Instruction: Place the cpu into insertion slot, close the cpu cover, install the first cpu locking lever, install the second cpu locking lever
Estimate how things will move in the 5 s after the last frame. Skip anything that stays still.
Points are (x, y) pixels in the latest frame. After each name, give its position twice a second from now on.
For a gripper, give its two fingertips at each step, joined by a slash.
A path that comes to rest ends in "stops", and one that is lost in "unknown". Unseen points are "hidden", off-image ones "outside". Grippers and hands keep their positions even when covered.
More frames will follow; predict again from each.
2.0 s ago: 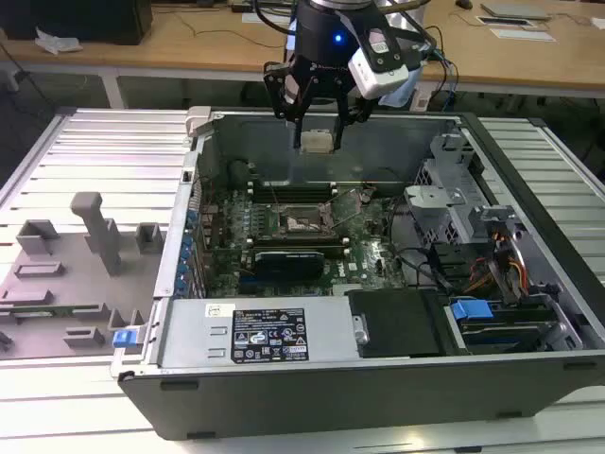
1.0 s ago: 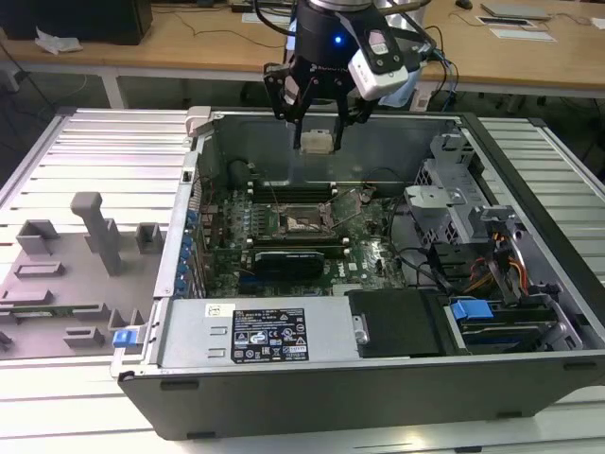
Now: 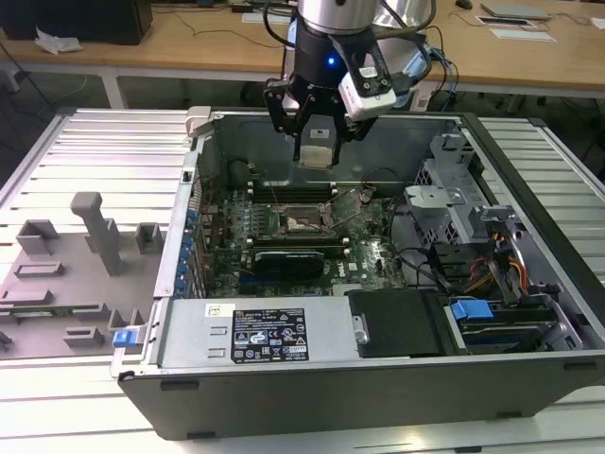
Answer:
square silver CPU: (316, 158) (317, 158) (317, 159) (317, 160) (318, 162) (318, 166) (319, 170) (319, 173) (319, 177) (320, 181) (319, 184)
gripper: (332, 162)/(300, 158) (333, 164)/(301, 158) (334, 165)/(303, 158) (334, 167)/(304, 158) (335, 171)/(308, 158) (335, 175)/(309, 160) (334, 183)/(311, 166) (333, 186)/(313, 168) (332, 190)/(317, 170) (330, 193)/(320, 172) (329, 196)/(322, 175)

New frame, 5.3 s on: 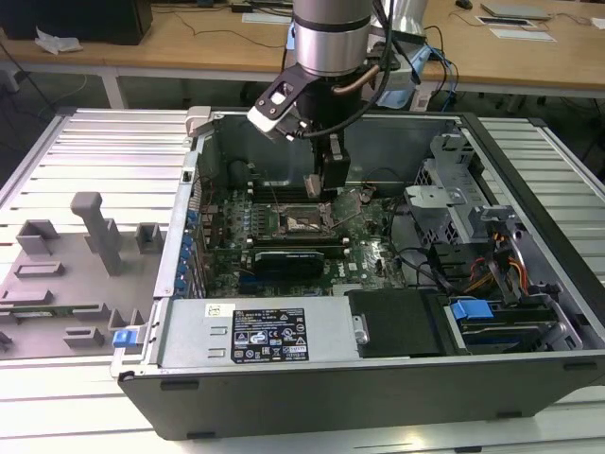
square silver CPU: (319, 185) (317, 190) (313, 195) (311, 199) (311, 202) (309, 205) (307, 207) (306, 209) (305, 210) stops
gripper: (327, 200)/(322, 179) (326, 203)/(320, 182) (321, 207)/(316, 187) (319, 213)/(314, 193) (317, 217)/(314, 196) (314, 219)/(311, 199) (311, 221)/(309, 201) (310, 221)/(307, 202) (308, 223)/(306, 203) (306, 226)/(304, 206) (304, 228)/(303, 209)

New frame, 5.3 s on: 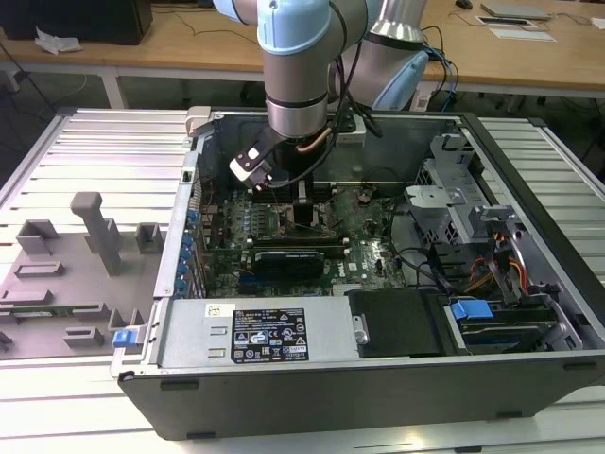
gripper: (304, 229)/(303, 210) (304, 230)/(302, 210) (304, 230)/(302, 210) (304, 231)/(302, 208) (304, 232)/(302, 209) (305, 230)/(303, 207) (305, 227)/(303, 206) (304, 222)/(304, 212) (304, 217)/(304, 217) stops

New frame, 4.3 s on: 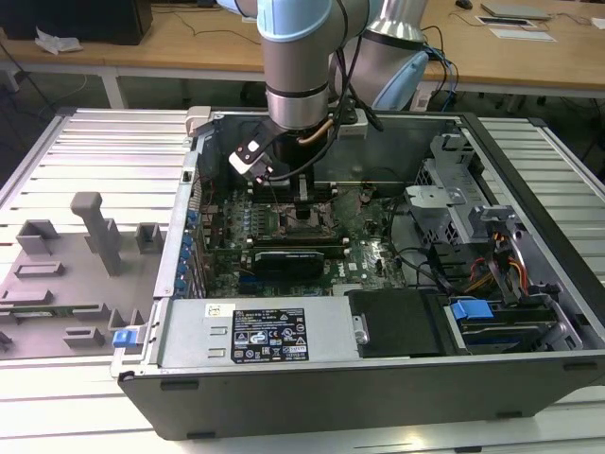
gripper: (304, 217)/(304, 217) (304, 216)/(304, 216) (303, 218)/(303, 217) (303, 218)/(303, 218) (304, 217)/(304, 217) (305, 207)/(305, 207) (306, 196)/(306, 196) stops

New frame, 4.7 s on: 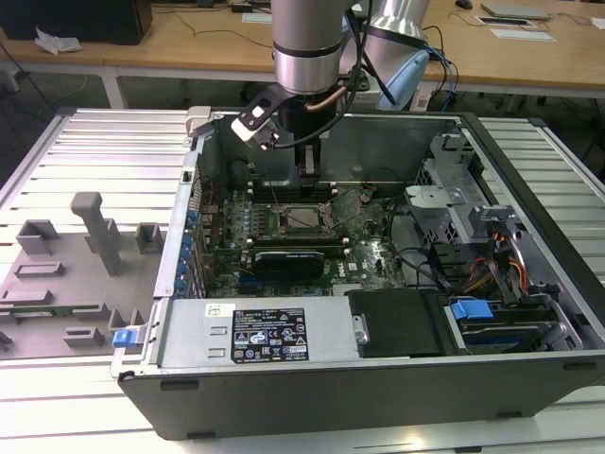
gripper: (307, 195)/(307, 194) (307, 195)/(307, 194) (307, 194)/(307, 194) (310, 195)/(310, 194) (322, 196)/(322, 196) (333, 198)/(333, 198) (344, 198)/(344, 198) (355, 198)/(355, 198) (363, 198)/(363, 198) (370, 198)/(370, 198) (372, 198)/(372, 198)

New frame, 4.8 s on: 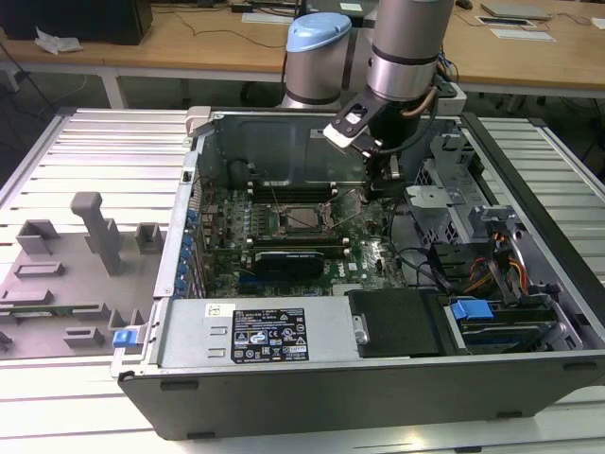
hinged metal CPU cover: (344, 207) (344, 207) (344, 207) (344, 207) (343, 207) (341, 206) (341, 206) (339, 205) (337, 204) (334, 204) (332, 203)
gripper: (372, 198)/(372, 198) (371, 198)/(371, 198) (370, 199)/(370, 199) (370, 202)/(370, 201) (368, 202)/(368, 201) (363, 201)/(363, 201) (362, 201)/(362, 201) (359, 200)/(358, 200) (355, 199)/(354, 199) (351, 198)/(351, 197) (347, 197)/(347, 197)

